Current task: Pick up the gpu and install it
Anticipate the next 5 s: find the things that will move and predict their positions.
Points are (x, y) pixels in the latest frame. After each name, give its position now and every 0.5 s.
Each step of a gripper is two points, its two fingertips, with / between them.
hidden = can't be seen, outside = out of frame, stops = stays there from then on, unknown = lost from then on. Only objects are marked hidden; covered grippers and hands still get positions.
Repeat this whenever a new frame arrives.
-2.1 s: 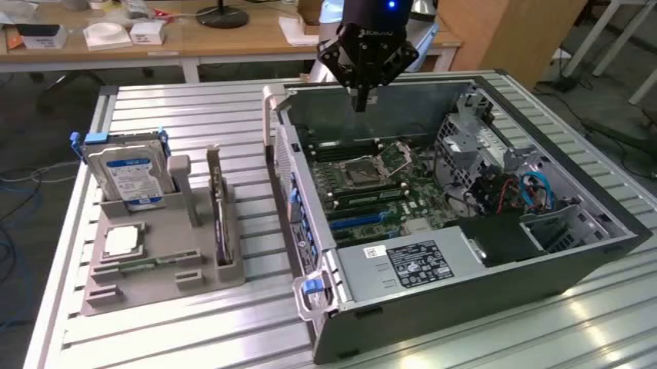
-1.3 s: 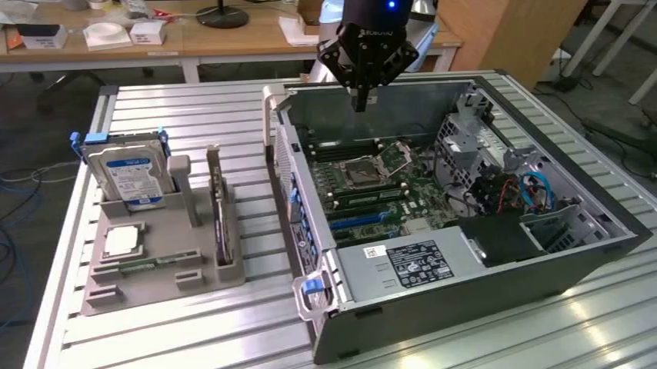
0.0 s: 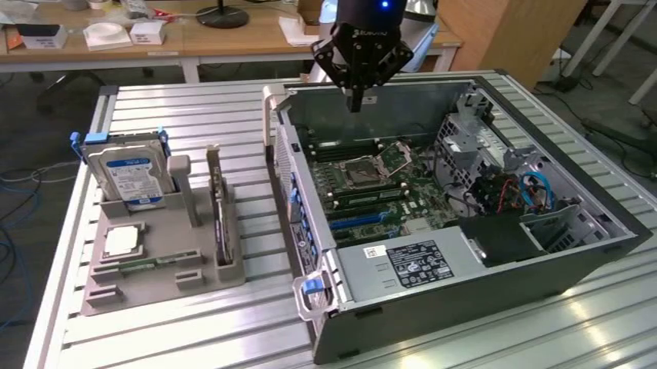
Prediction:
gripper: (352, 111)/(352, 111) (350, 111)/(350, 111) (347, 111)/(347, 111) (344, 112)/(344, 112) (341, 112)/(341, 112) (338, 112)/(338, 112) (336, 112)/(336, 112) (334, 113)/(333, 113) (330, 113)/(330, 113) (327, 113)/(326, 113) (322, 114)/(322, 114)

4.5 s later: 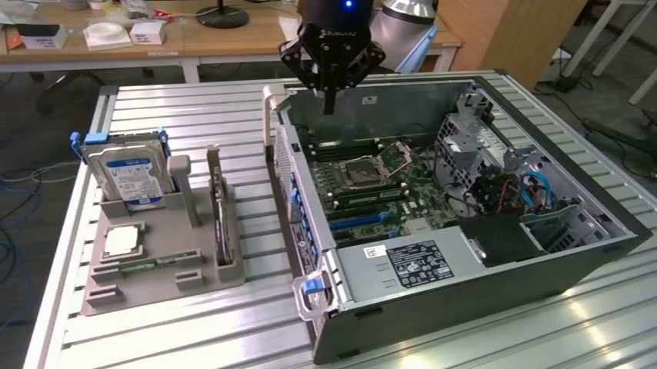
gripper: (327, 113)/(326, 113) (322, 114)/(322, 114) (317, 114)/(317, 114) (312, 115)/(312, 115) (307, 115)/(307, 115) (303, 116)/(303, 116) (297, 116)/(297, 116) (292, 117)/(292, 117) (286, 118)/(286, 118) (280, 118)/(280, 118) (273, 119)/(273, 119)

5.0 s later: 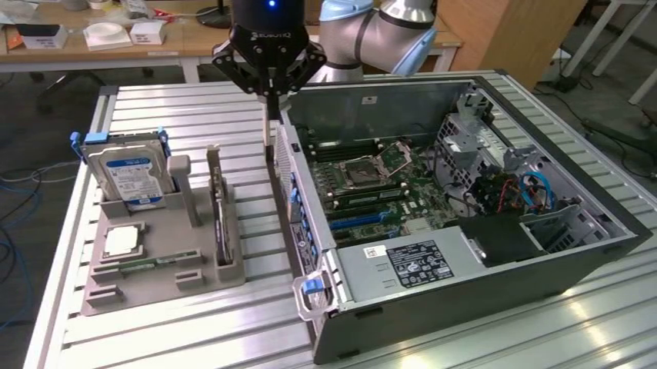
gripper: (273, 119)/(273, 119) (267, 120)/(267, 120) (261, 121)/(261, 121) (256, 121)/(255, 121) (250, 122)/(250, 122) (244, 122)/(244, 122) (238, 123)/(238, 123) (232, 124)/(232, 124) (226, 124)/(226, 124) (220, 125)/(220, 125) (214, 126)/(214, 126)

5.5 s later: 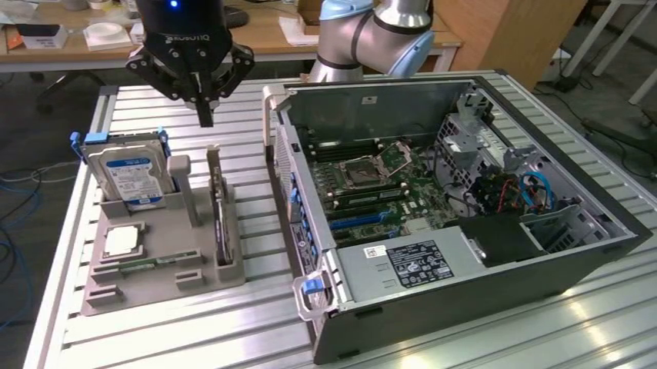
gripper: (209, 127)/(208, 127) (202, 128)/(201, 128) (198, 128)/(198, 128) (198, 128)/(198, 128) (198, 128)/(198, 128) (201, 129)/(195, 129) (209, 129)/(187, 131) (211, 129)/(184, 131) (211, 131)/(184, 133) stops

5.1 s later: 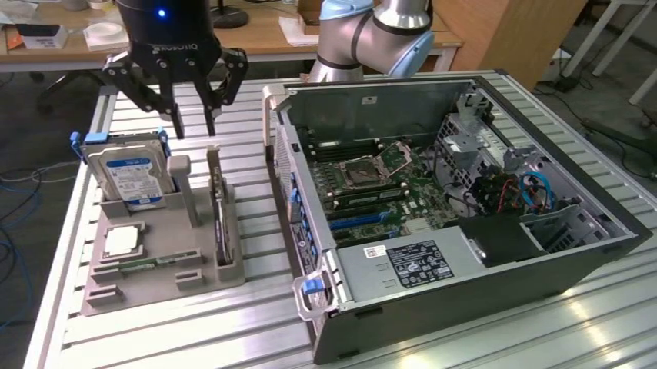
gripper: (211, 135)/(183, 138) (211, 139)/(184, 142) (212, 142)/(184, 145) (212, 142)/(184, 145) (212, 143)/(185, 147) (212, 144)/(185, 148) (212, 146)/(185, 149) stops

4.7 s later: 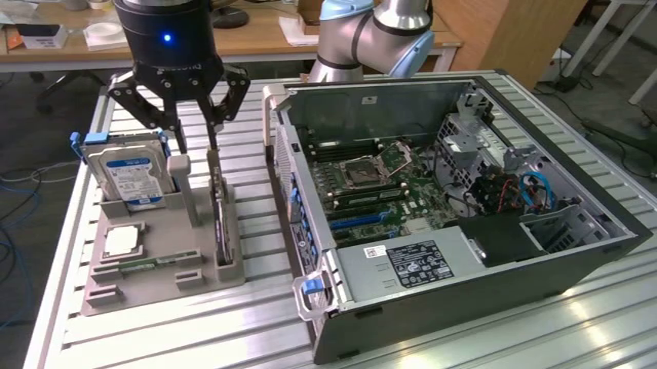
gripper: (213, 149)/(186, 153) (213, 150)/(186, 154) (213, 152)/(187, 155) (214, 153)/(187, 156) (214, 154)/(187, 158) (214, 156)/(188, 159) (214, 157)/(188, 160) (215, 158)/(189, 162) stops

